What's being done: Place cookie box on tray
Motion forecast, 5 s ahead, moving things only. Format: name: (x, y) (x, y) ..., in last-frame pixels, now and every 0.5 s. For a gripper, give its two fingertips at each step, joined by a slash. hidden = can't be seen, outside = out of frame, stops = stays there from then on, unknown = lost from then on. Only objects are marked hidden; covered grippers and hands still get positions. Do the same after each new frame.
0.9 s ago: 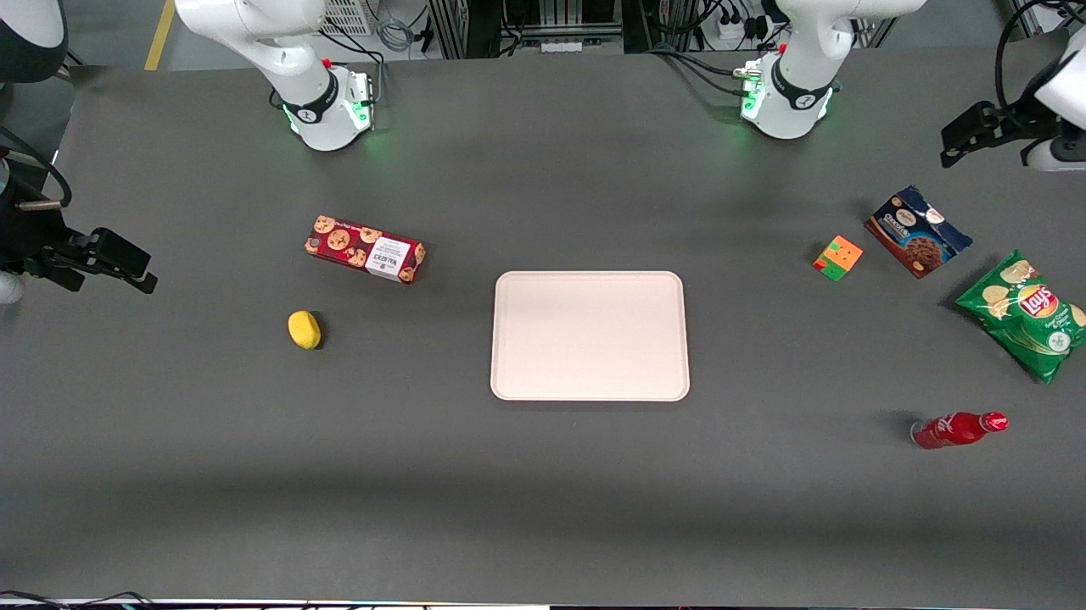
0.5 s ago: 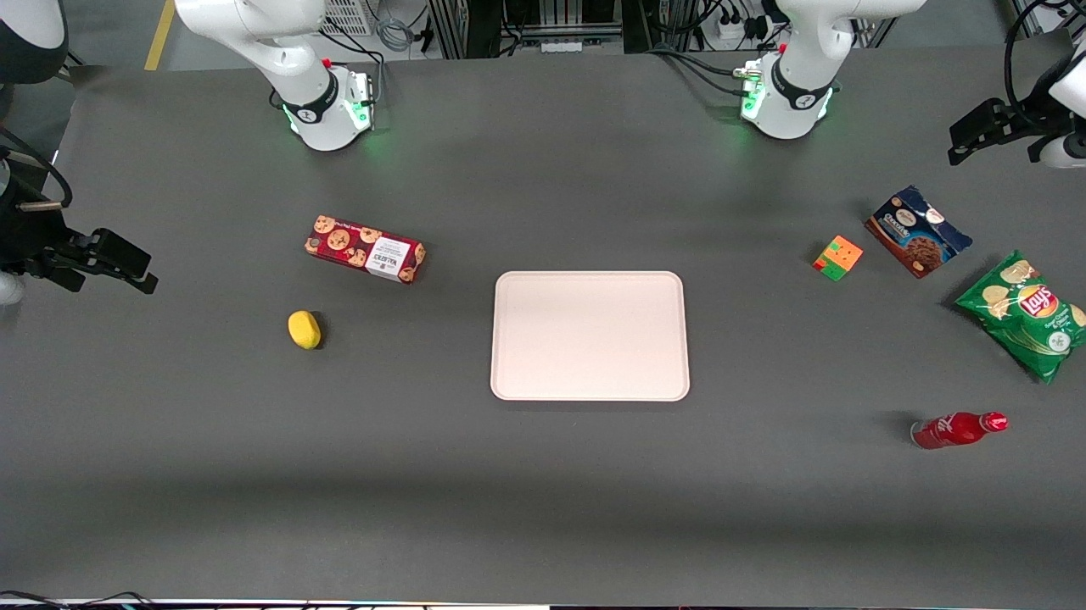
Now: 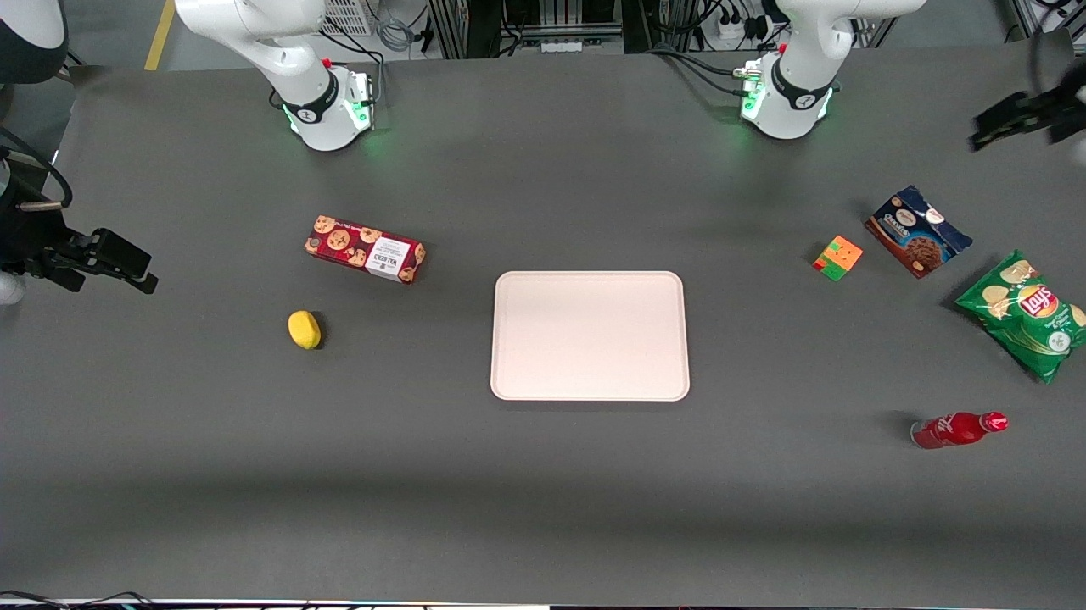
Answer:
blue cookie box: (918, 232) (918, 232) (918, 232) (918, 232) (920, 232) (931, 232) (937, 224) (861, 207) (727, 241) (680, 306) (672, 329)
right gripper: (972, 147)/(976, 122) outside (983, 188)/(977, 181) (932, 229)/(921, 220) (918, 241)/(908, 232) (932, 237)/(923, 228) (941, 225)/(933, 216) (864, 211)/(857, 200) (734, 248)/(716, 242) (689, 314)/(667, 312) (682, 334)/(660, 332)

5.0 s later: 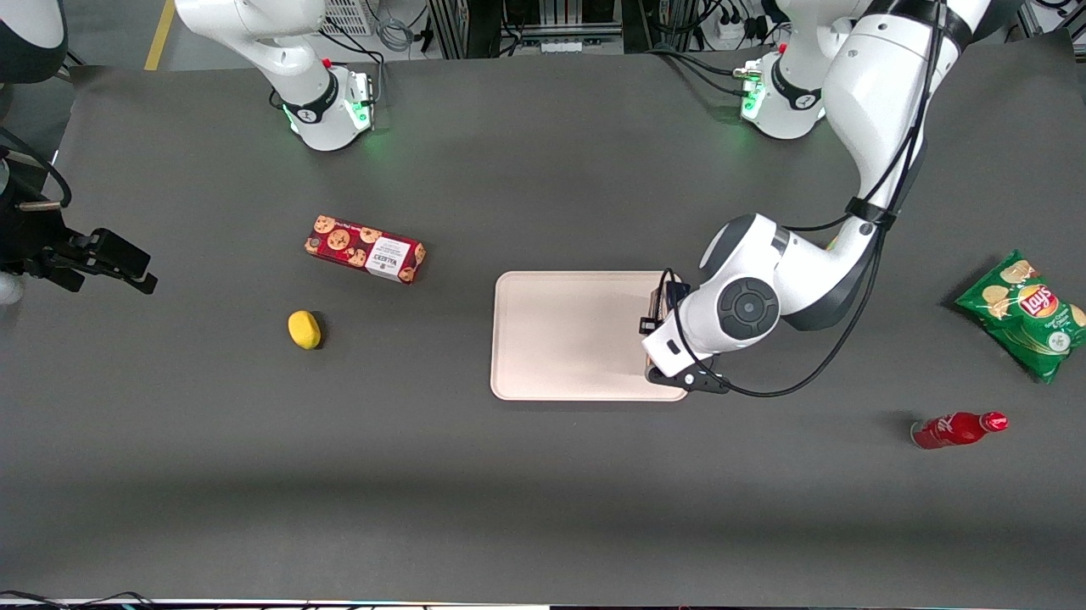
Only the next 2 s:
right gripper: (682, 334)/(660, 332) (682, 341)/(655, 339) (699, 344)/(672, 342) (849, 234)/(836, 214) (938, 168)/(935, 137)

